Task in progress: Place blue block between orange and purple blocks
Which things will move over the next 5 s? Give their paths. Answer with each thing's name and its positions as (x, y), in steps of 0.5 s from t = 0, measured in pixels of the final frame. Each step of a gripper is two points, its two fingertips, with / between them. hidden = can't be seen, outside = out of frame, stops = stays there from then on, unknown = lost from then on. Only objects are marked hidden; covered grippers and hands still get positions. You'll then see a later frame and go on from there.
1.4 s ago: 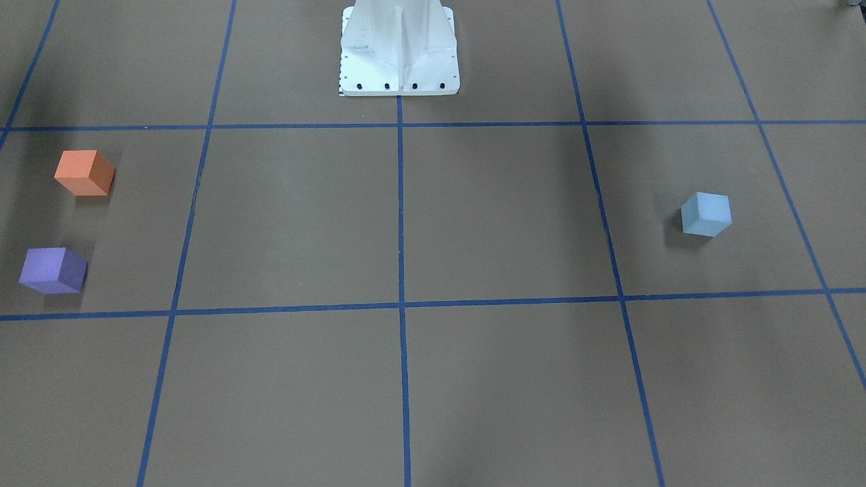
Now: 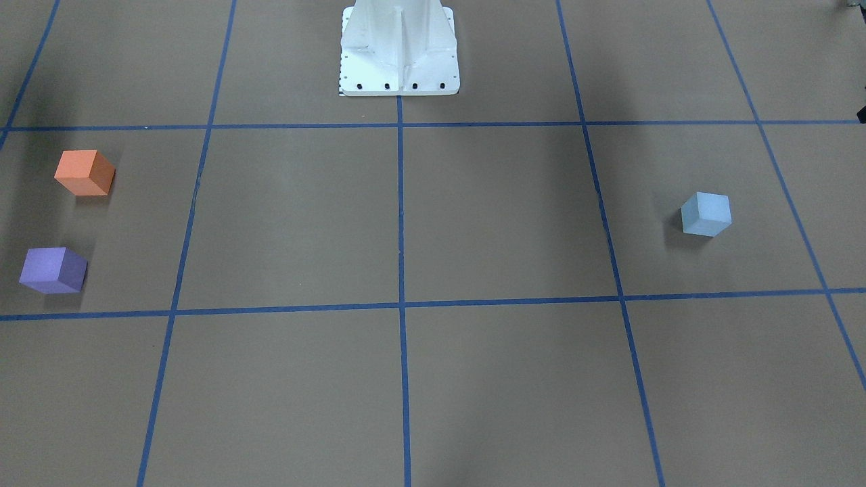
light blue block: (705, 214) (705, 214) (705, 214) (705, 214) (705, 214) (705, 214) (653, 207) (556, 195) (459, 182) (401, 188) (353, 199)
robot's left gripper: outside/(861, 121) (818, 163)/(769, 152) (759, 196)/(711, 184) (748, 199)/(702, 192) (738, 206)/(693, 200) (728, 215)/(684, 209) (713, 220)/(674, 216) (634, 206)/(605, 202) (483, 182)/(453, 182) (371, 197)/(339, 199) (348, 204)/(317, 206)

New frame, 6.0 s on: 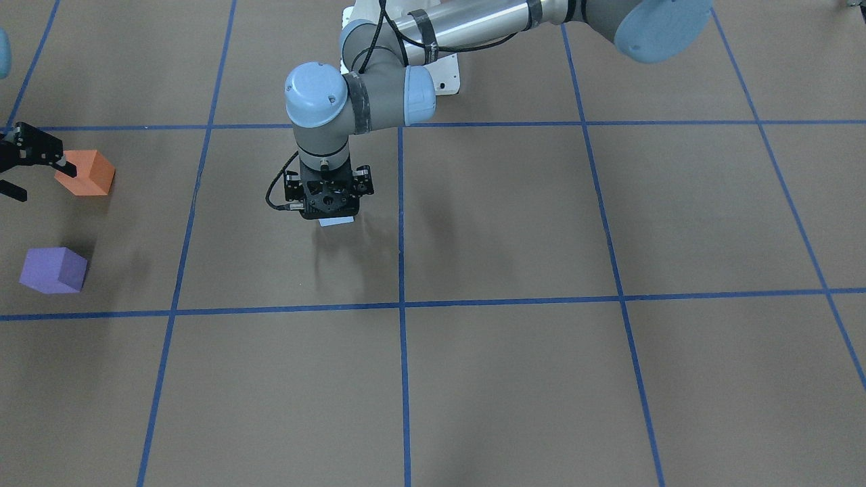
light blue block: (333, 203) (333, 203) (333, 203) (333, 203) (333, 203) (333, 203) (325, 204) (311, 207) (219, 206) (80, 202) (74, 207)
robot's left gripper: (355, 201)/(309, 204) (382, 204)/(334, 207) (469, 202)/(422, 203) (516, 202)/(470, 201) stops
robot's right gripper: (74, 174)/(27, 196) (147, 191)/(101, 204) (256, 192)/(210, 200) (337, 184)/(293, 191) (349, 194)/(305, 200) (354, 202)/(310, 209) (358, 206)/(317, 213) (349, 208)/(318, 215) (233, 219)/(202, 223) (104, 209)/(70, 212) (81, 207)/(48, 208)

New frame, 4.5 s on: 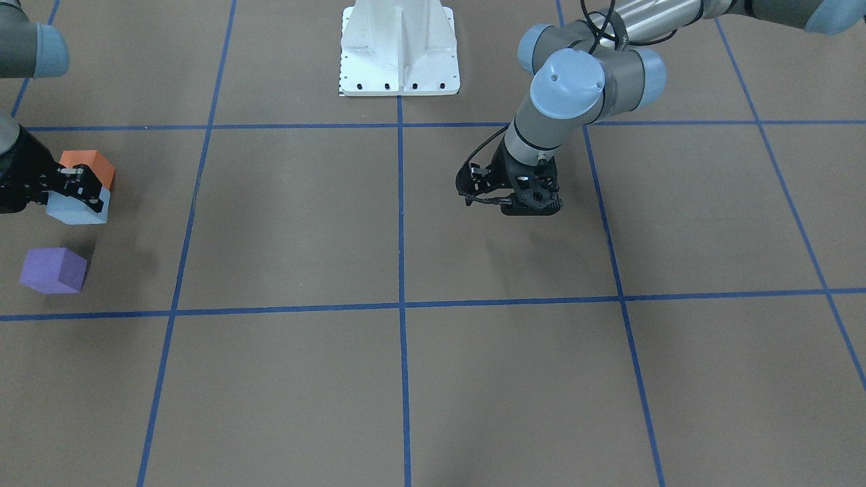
light blue block: (77, 202) (74, 207) (70, 213) (66, 219) (69, 219) stops
robot's left gripper: (514, 201)/(469, 201) (513, 200)/(468, 199) (512, 199)/(467, 199) (512, 200)/(467, 200) (512, 199)/(467, 199) (511, 199)/(465, 199) (509, 199)/(463, 198) (506, 198)/(460, 197) (524, 196)/(478, 195) (674, 190)/(625, 184) (846, 176)/(792, 165)
robot's right gripper: (103, 209)/(69, 211) (81, 207)/(48, 208) (80, 214)/(48, 215) (86, 226)/(54, 227) (89, 227)/(57, 227) (94, 227)/(57, 228) (98, 228)/(51, 232) (89, 211)/(41, 217) (30, 195)/outside outside outside

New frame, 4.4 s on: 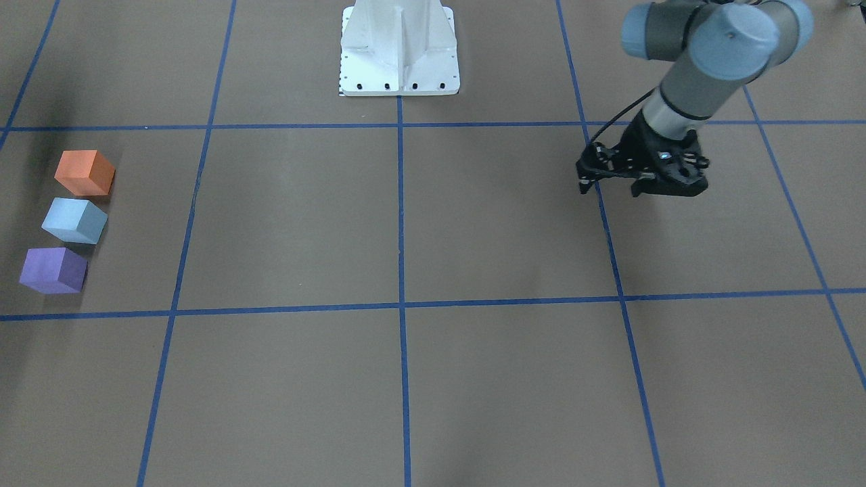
robot's left gripper: (629, 194)/(581, 190) (804, 179)/(751, 168) outside/(857, 156) outside outside outside outside outside outside stops

